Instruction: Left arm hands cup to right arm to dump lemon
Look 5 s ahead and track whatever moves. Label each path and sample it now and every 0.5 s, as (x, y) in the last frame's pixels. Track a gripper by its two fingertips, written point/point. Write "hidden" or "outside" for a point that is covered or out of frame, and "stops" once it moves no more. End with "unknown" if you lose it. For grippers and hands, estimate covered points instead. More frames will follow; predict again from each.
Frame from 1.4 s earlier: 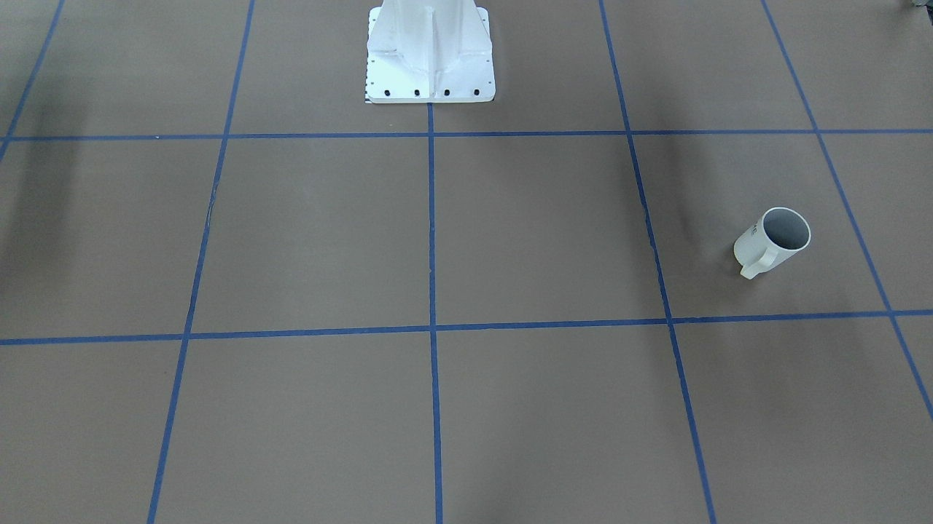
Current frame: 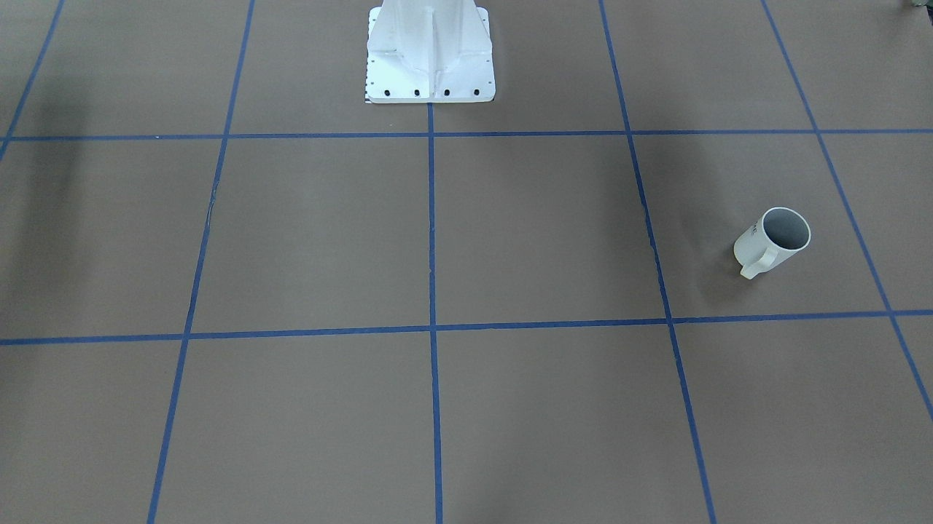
white mug: (771, 242) (771, 242) (771, 242) (771, 242) (771, 242) (770, 241) (762, 234) (753, 248) (745, 270) (705, 279) (628, 275)
robot's left gripper: outside outside outside/(888, 210) (858, 238)/(807, 235) (836, 244)/(788, 241) (801, 244)/(779, 241) (784, 234)/(782, 234) (807, 237)/(805, 237) (791, 260)/(789, 260) (748, 268)/(747, 268) (650, 274)/(649, 275)
robot's right gripper: outside outside outside outside outside outside outside (30, 245)/outside (122, 255)/(38, 299) (303, 239)/(232, 277) (401, 221)/(337, 246)

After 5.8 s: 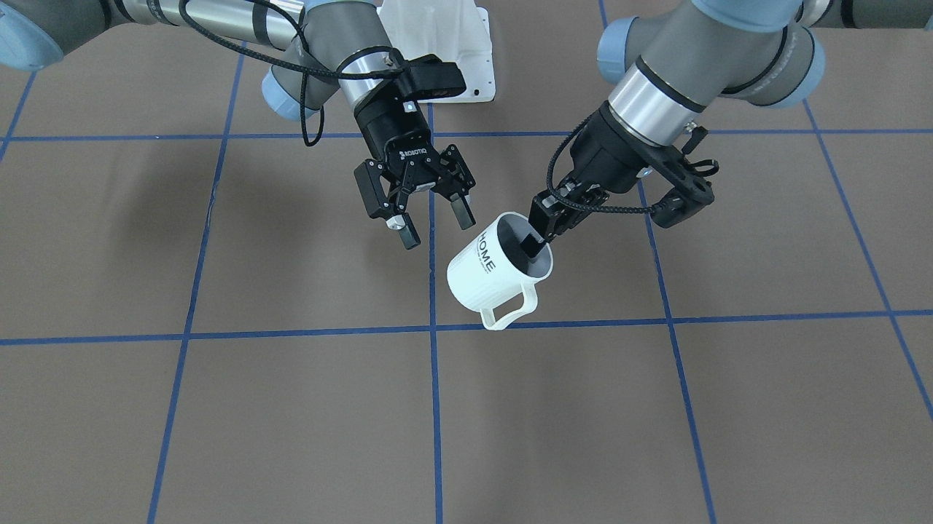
white mug: (499, 268) (485, 253) (472, 238) (463, 229) (456, 221) (452, 215) (447, 210) (438, 207) (398, 240) (332, 279) (216, 248)
yellow-green lemon: hidden hidden hidden hidden hidden hidden hidden hidden hidden (327, 283) (208, 250)
robot's left gripper: (530, 252)/(529, 252) (510, 236)/(508, 236) (492, 215)/(490, 215) (487, 210)/(485, 210) (479, 201)/(477, 201) (471, 194)/(470, 194) (470, 189)/(468, 190) (508, 185)/(467, 188) (630, 209)/(582, 210) (778, 246)/(726, 241) (910, 256)/(852, 243)
robot's right gripper: (468, 228)/(417, 246) (467, 229)/(416, 245) (465, 229)/(414, 244) (466, 226)/(415, 241) (465, 224)/(414, 238) (465, 223)/(414, 237) (462, 225)/(414, 238) (457, 223)/(411, 237) (433, 237)/(380, 252) (364, 304)/(302, 324) (247, 314)/(176, 337)

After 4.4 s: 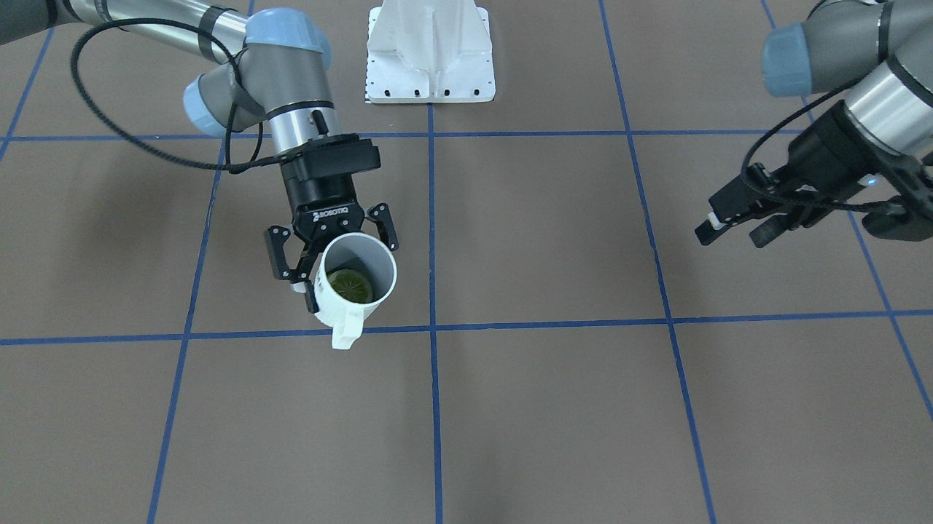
white mug: (353, 284) (236, 254) (119, 224) (20, 198) hidden hidden hidden hidden hidden hidden hidden
yellow-green lemon: (348, 288) (229, 256) (110, 224) (9, 196) hidden hidden hidden hidden hidden hidden hidden
robot's left gripper: (751, 242)/(701, 238) (889, 255)/(832, 244) outside outside stops
robot's right gripper: (379, 293)/(319, 311) (270, 320)/(201, 344) (135, 259)/(62, 280) (58, 188)/outside outside outside outside outside outside outside outside

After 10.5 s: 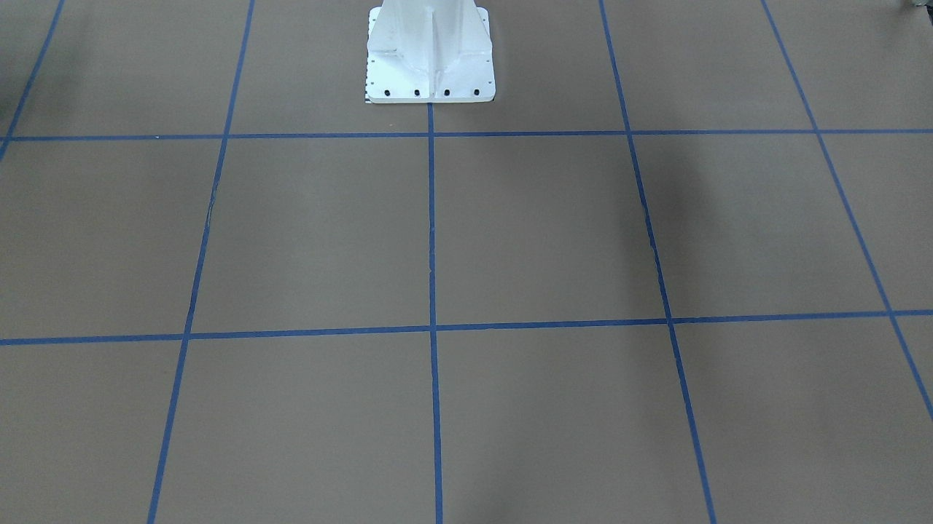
white mug: hidden hidden hidden hidden (31, 310) (192, 321) (324, 326) (393, 317) (413, 306) (427, 296) (440, 285)
robot's left gripper: outside outside outside outside outside/(893, 256) (816, 269)/(766, 261) (704, 261)/(655, 260) (590, 265)/(537, 270) (535, 275)/(485, 280) (511, 275)/(482, 278) (493, 266)/(468, 267)
robot's right gripper: outside outside outside outside (83, 304)/(8, 346) (254, 330)/(189, 363) (360, 336)/(299, 356) (414, 331)/(358, 343) (449, 304)/(397, 314) (454, 300)/(403, 311) (456, 298)/(404, 309)

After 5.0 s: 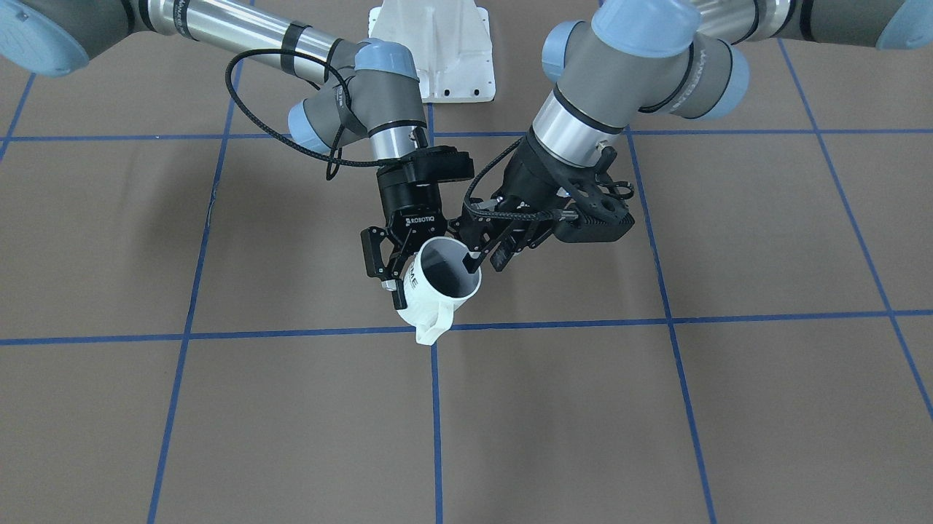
white mug: (440, 285) (440, 285) (440, 284) (436, 281) (435, 281) (440, 287) (447, 293) (506, 296) (565, 299) (629, 295) (714, 259)
robot's left gripper: (493, 267)/(468, 268) (484, 262)/(461, 263) (476, 261)/(463, 261) (470, 262)/(467, 262) (470, 262)/(467, 262) (470, 263)/(467, 263) (483, 274)/(480, 274) (521, 299)/(518, 299) (576, 305)/(573, 306) (661, 283)/(658, 283) (749, 249)/(747, 249)
robot's right gripper: (456, 298)/(404, 309) (457, 297)/(405, 308) (457, 296)/(405, 307) (457, 291)/(399, 302) (453, 281)/(394, 291) (453, 259)/(397, 267) (439, 209)/(379, 220) (404, 251)/(337, 268) (308, 314)/(228, 334) (148, 318)/(59, 334) outside

